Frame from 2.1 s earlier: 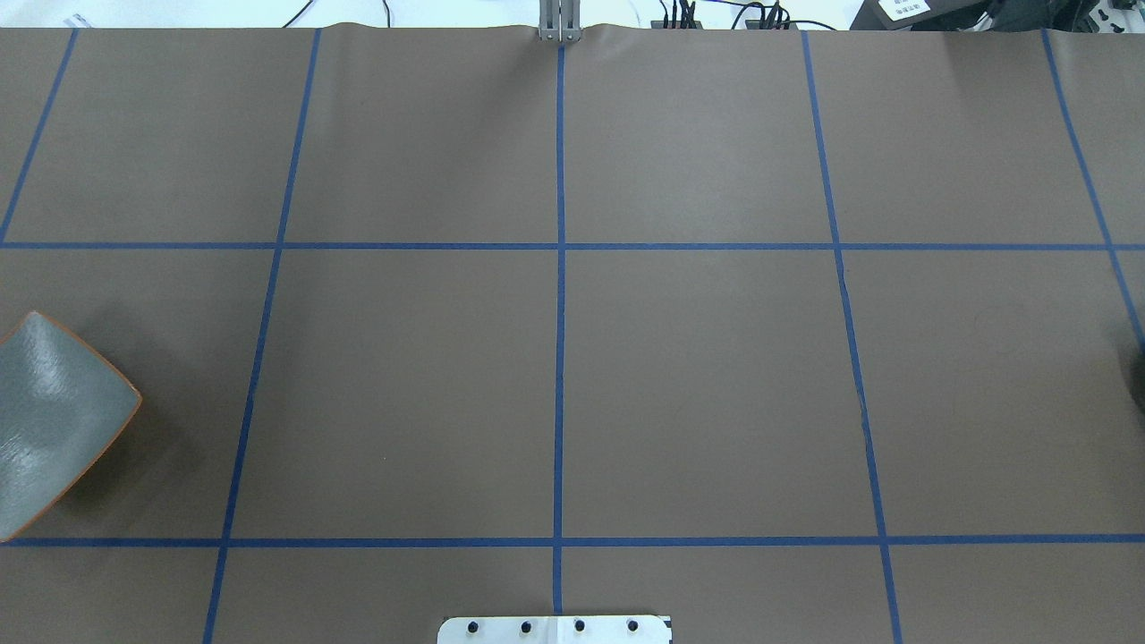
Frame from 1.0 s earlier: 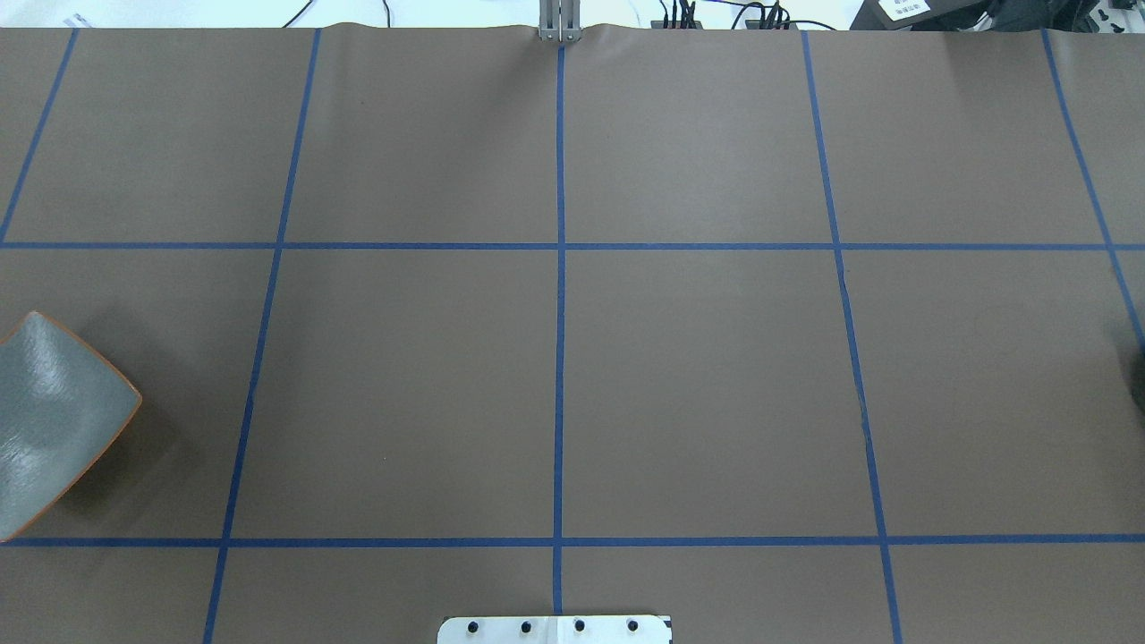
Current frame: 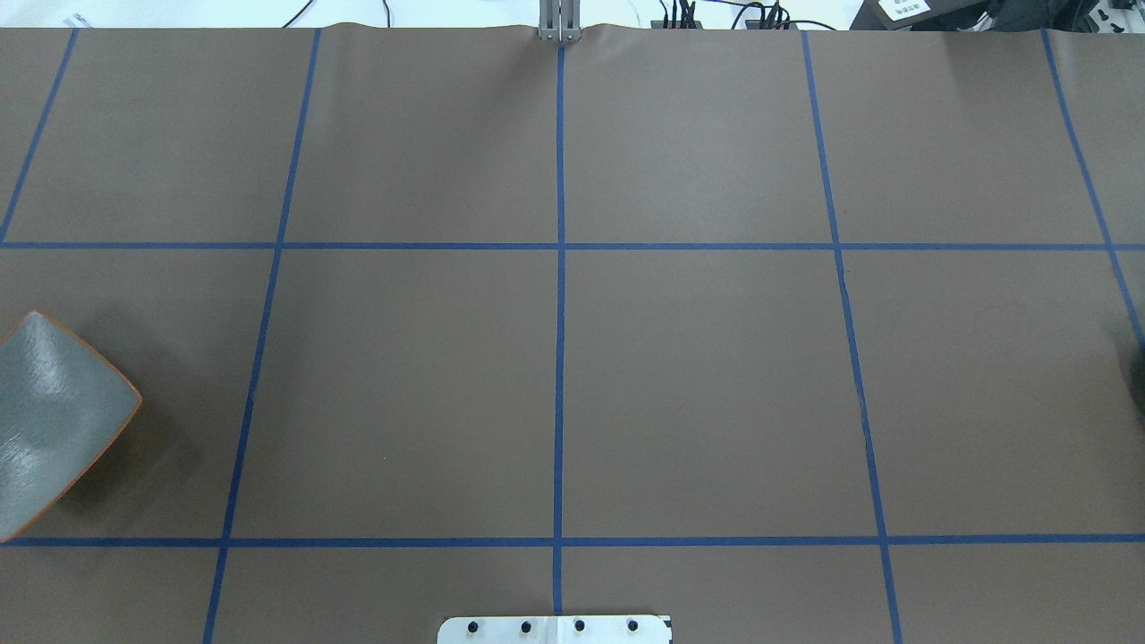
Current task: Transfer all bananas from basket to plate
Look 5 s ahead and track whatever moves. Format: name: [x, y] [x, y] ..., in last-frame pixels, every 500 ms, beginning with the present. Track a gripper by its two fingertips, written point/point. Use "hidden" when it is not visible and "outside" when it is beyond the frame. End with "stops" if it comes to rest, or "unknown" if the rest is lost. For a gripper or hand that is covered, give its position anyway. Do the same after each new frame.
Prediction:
yellow banana with dark tip: hidden hidden hidden [1063, 114] [875, 161] [722, 215] [638, 266] [613, 295] [613, 307] [614, 314] [614, 317]
robot's left gripper: outside outside outside outside [44, 116]/[100, 101] [237, 143]/[284, 110] [405, 204]/[452, 158] [507, 273]/[556, 228] [546, 283]/[599, 238] [562, 292]/[616, 248] [576, 296]/[630, 255]
robot's right gripper: outside outside outside [1067, 156]/[1096, 152] [855, 208]/[887, 210] [717, 279]/[754, 286] [628, 332]/[666, 343] [606, 356]/[644, 367] [605, 367]/[643, 378] stops

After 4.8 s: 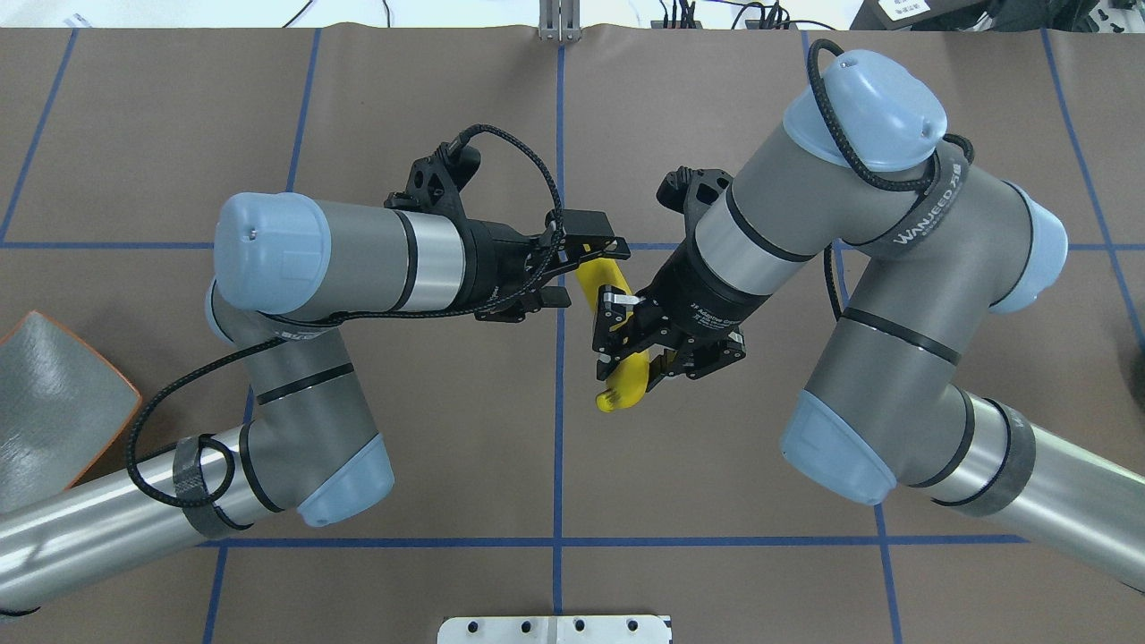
yellow banana with dark tip: [614, 317] [614, 318] [612, 320] [613, 326] [612, 327] [610, 329] [572, 331] [452, 284] [228, 292] [78, 345] [25, 374]
robot's left gripper: [569, 294]/[624, 251] [583, 300]/[632, 263] [600, 300]/[635, 274] [606, 298]/[637, 275] [605, 297]/[631, 278] [601, 299]/[627, 281] [573, 301]/[597, 284] [456, 260]/[478, 244] [233, 256]/[259, 245] [68, 319]/[101, 315] [29, 348]/[63, 344]
robot's right gripper: [603, 374]/[641, 384] [603, 375]/[641, 386] [602, 378]/[641, 389] [604, 382]/[642, 393] [599, 379]/[648, 393] [585, 364]/[666, 387] [624, 307]/[704, 338] [747, 211]/[820, 256] [896, 212]/[963, 235] [951, 253]/[1019, 262] [952, 255]/[1019, 263]

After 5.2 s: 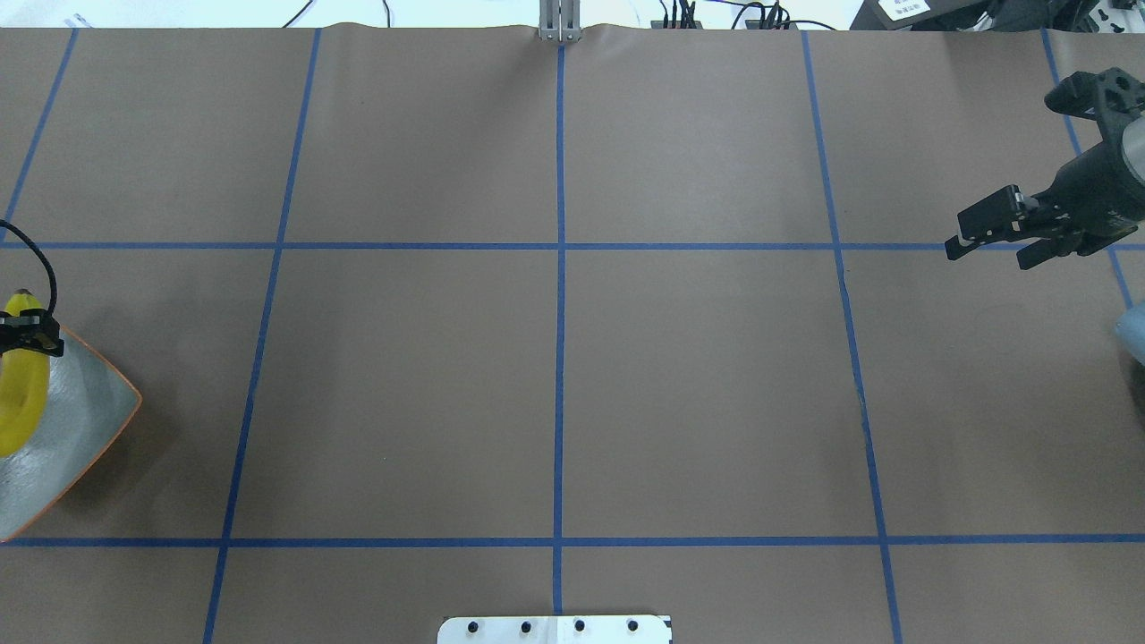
yellow banana with dark tip: [18, 379] [21, 390] [24, 401] stops
robot's left gripper: [26, 351]/[60, 347] [6, 356]/[61, 350] outside/[51, 330] outside/[35, 274] outside/[51, 244] outside/[52, 243] outside/[54, 243] outside/[56, 243] outside/[61, 240] stops
robot's right gripper: [951, 254]/[1018, 262] [951, 255]/[1018, 263] [963, 254]/[1030, 262] [1060, 258]/[1126, 254] outside outside outside outside outside outside outside

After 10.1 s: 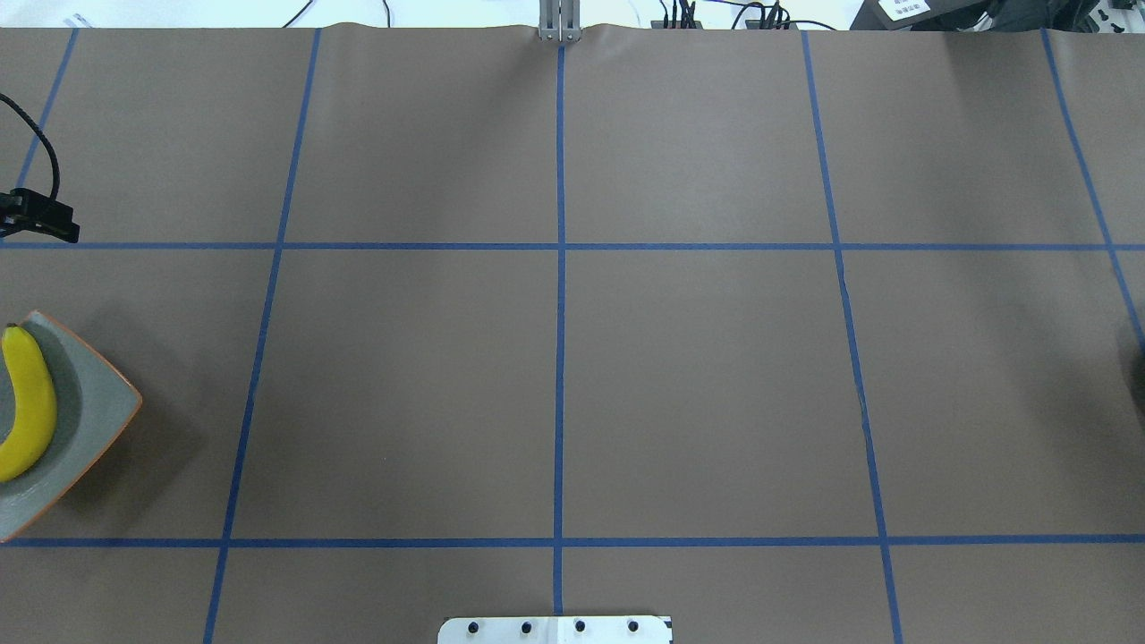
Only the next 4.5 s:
bright yellow banana: hidden hidden [880, 184] [784, 214] [677, 256] [637, 289] [623, 294] stops
robot's left gripper: outside/[74, 233] [23, 208]/[99, 210] [173, 186]/[243, 174] [303, 204]/[366, 176] [380, 225]/[433, 181] [466, 263]/[518, 217] [534, 293]/[588, 250] [557, 287]/[602, 246] [573, 271]/[614, 229] [590, 269]/[631, 227]
robot's right gripper: outside outside [949, 214]/[973, 213] [775, 253]/[802, 256] [681, 299]/[710, 305] [644, 336]/[674, 341] [628, 336]/[659, 340] stops

